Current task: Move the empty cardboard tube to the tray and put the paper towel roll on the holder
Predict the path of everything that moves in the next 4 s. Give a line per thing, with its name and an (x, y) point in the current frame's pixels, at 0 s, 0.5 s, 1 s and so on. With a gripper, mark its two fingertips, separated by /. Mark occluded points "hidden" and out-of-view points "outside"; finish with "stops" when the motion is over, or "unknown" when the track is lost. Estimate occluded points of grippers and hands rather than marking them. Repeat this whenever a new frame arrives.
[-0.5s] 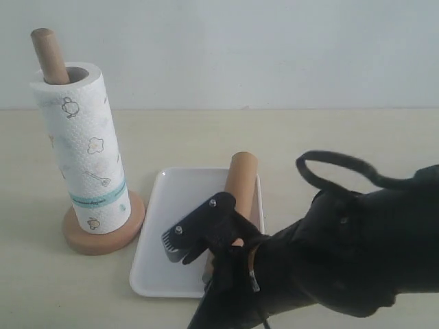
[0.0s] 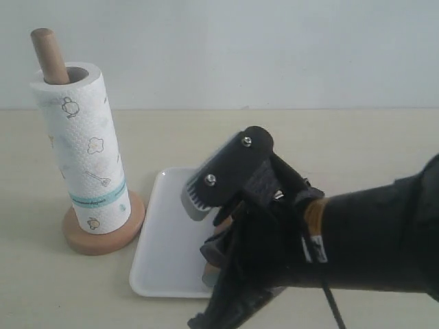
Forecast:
robot's right gripper: (207, 253)/(207, 253) (281, 273)/(281, 273) (417, 212)/(417, 212) outside outside outside outside stops

